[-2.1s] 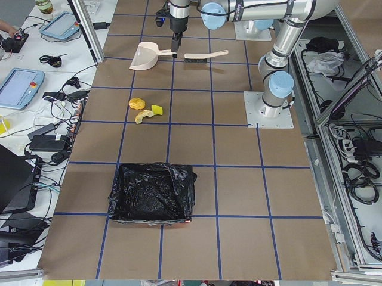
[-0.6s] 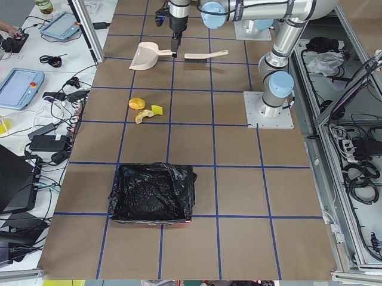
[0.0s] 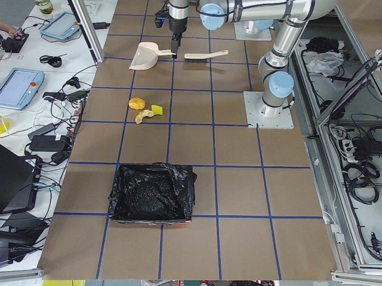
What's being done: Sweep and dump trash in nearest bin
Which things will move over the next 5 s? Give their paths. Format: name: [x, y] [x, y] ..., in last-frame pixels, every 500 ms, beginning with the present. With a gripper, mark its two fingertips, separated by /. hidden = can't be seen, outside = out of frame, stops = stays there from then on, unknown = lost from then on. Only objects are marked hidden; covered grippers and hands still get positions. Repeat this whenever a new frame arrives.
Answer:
robot's left gripper: [174, 58]/[178, 47] [174, 58]/[177, 47] [171, 60]/[174, 49] [163, 65]/[165, 53] [152, 65]/[155, 53] [148, 61]/[151, 50] [149, 56]/[151, 45] [156, 55]/[158, 45] [164, 55]/[166, 46] [167, 56]/[169, 48] [168, 55]/[169, 51]
robot's right gripper: outside outside [194, 5]/outside [211, 33]/[209, 24] [216, 50]/[214, 41] [218, 56]/[216, 48] [219, 57]/[217, 50] [220, 57]/[218, 51] stops

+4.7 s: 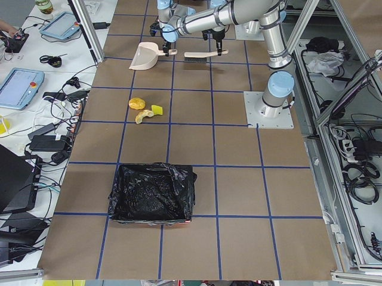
beige dustpan: [148, 56] [148, 55] [145, 53] [141, 61] [137, 71] [133, 81] [136, 97] [140, 112] [144, 128] stops
beige hand brush with black bristles: [203, 56] [203, 56] [202, 55] [199, 53] [194, 52] [190, 50] [185, 51] [180, 53] [176, 54] [174, 61] [172, 68]
robot's left gripper: [167, 56]/[169, 49] [168, 55]/[169, 51] [166, 53]/[167, 49] [160, 58]/[162, 55] [153, 70]/[157, 67] [148, 86]/[153, 83] [145, 105]/[151, 103] [142, 123]/[150, 123] [138, 139]/[145, 139] [137, 145]/[144, 145] [137, 147]/[143, 147]
robot's right gripper: [219, 55]/[219, 53] [219, 55]/[219, 53] [219, 55]/[219, 52] [216, 55]/[217, 52] [209, 53]/[210, 50] [200, 53]/[202, 50] [193, 56]/[195, 54] [189, 60]/[191, 57] [189, 61]/[191, 58] [189, 62]/[191, 59] [188, 67]/[190, 64]

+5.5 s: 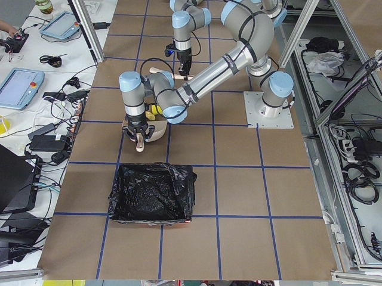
beige dustpan: [145, 131] [144, 127] [143, 125] [143, 124] [142, 121] [142, 116] stops
beige hand brush with black bristles: [169, 76] hidden hidden hidden hidden [162, 99] hidden hidden hidden hidden hidden
robot's left gripper: [138, 145]/[145, 145] [137, 140]/[144, 139] [137, 139]/[144, 138] [137, 138]/[144, 138] [138, 132]/[144, 132] [137, 125]/[143, 125] [137, 122]/[144, 122] [138, 123]/[144, 123] [139, 129]/[145, 128] stops
robot's right gripper: [186, 78]/[188, 76] [181, 89]/[183, 86] [177, 95]/[178, 93] [172, 101]/[174, 99] [173, 104]/[174, 102] [176, 104]/[175, 101] [178, 98]/[177, 95] [178, 92]/[178, 89] [173, 89]/[175, 86] [161, 90]/[164, 88] [156, 94]/[158, 91]

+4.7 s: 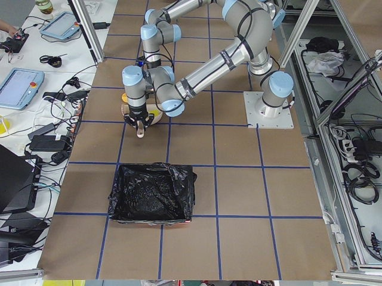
beige dustpan: [141, 116] [141, 116] [141, 116] [141, 116] [141, 116] [141, 116] [141, 116] [141, 118] [143, 121] [146, 125] [151, 134]
beige hand brush with black bristles: hidden hidden [146, 95] [147, 94] [149, 92] [155, 84] [164, 70] [172, 54] [184, 49] [199, 53] [202, 55]
round golden bread roll: [130, 98] [130, 102] [131, 105] [132, 108] [132, 109] [133, 109] [133, 110] [133, 112] [134, 114] [137, 119] [141, 126]
yellow sponge piece: [153, 113] [153, 113] [153, 113] [153, 113] [153, 113] [153, 113] [154, 114] [154, 116] [156, 119] [160, 122] [166, 131]
robot's left gripper: [138, 130]/[145, 130] [138, 130]/[145, 130] [138, 130]/[145, 130] [138, 130]/[145, 130] [138, 130]/[145, 130] [138, 130]/[145, 130] [138, 130]/[145, 130] [139, 132]/[145, 132] [140, 139]/[147, 139] [146, 143]/[153, 143] [149, 154]/[156, 153]
robot's right gripper: [157, 92]/[160, 90] [158, 94]/[159, 92] [162, 95]/[163, 93] [168, 97]/[167, 95] [171, 95]/[170, 92] [173, 83]/[172, 81] [173, 66]/[172, 64] [182, 47]/[182, 44] [204, 47]/[204, 45] [216, 55]/[216, 52] [218, 56]/[218, 53]

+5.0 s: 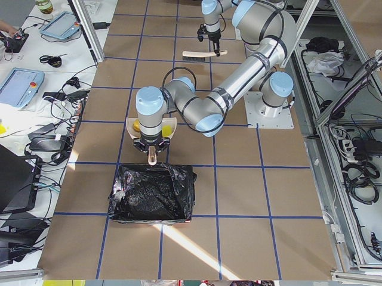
beige dustpan: [151, 133] [147, 147] [142, 162] [137, 176] [136, 190] [135, 202] [133, 211] [133, 210] [132, 208] [130, 204] [119, 182]
round golden bread roll: [141, 126] hidden hidden hidden hidden [155, 183] [153, 186] [156, 186] [160, 186] [164, 186] [164, 186]
yellow sponge piece: [166, 130] [163, 145] [159, 159] [156, 174] [156, 187] [156, 197] [156, 201] [154, 199] [151, 196] stops
robot's left gripper: [149, 153]/[156, 153] [141, 161]/[149, 161] [135, 180]/[144, 180] [131, 203]/[141, 203] [130, 220]/[140, 220] [129, 230]/[139, 230] [131, 239]/[142, 238] [133, 235]/[144, 233] [132, 221]/[143, 220] [131, 214]/[142, 214] [119, 194]/[130, 194]
robot's right gripper: [218, 56]/[218, 53] [218, 56]/[218, 53] [218, 56]/[218, 53] [218, 56]/[218, 53] [218, 56]/[218, 53] [218, 56]/[218, 53] [217, 57]/[217, 52] [213, 55]/[213, 49] [200, 41]/[200, 34] [188, 18]/[187, 10] outside

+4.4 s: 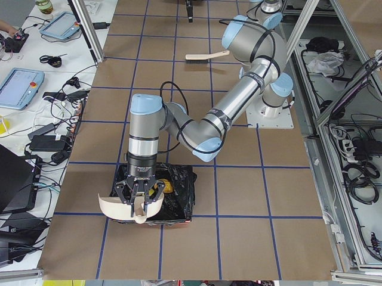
beige dustpan: [132, 207] [120, 185] [109, 164] [97, 142] [107, 117] [117, 92] [124, 75] [131, 64] [140, 59] [138, 56] [138, 55]
robot's left gripper: [132, 216]/[143, 215] [120, 199]/[131, 199] [114, 172]/[123, 172] [118, 138]/[126, 137] [129, 116]/[135, 114] [141, 97]/[145, 94] [150, 73]/[153, 69] [158, 63]/[159, 59] [162, 58]/[165, 54] [160, 57]/[162, 53] [158, 54]/[160, 50]
robot's right gripper: [190, 21]/[189, 13] [188, 0]/outside outside outside stops

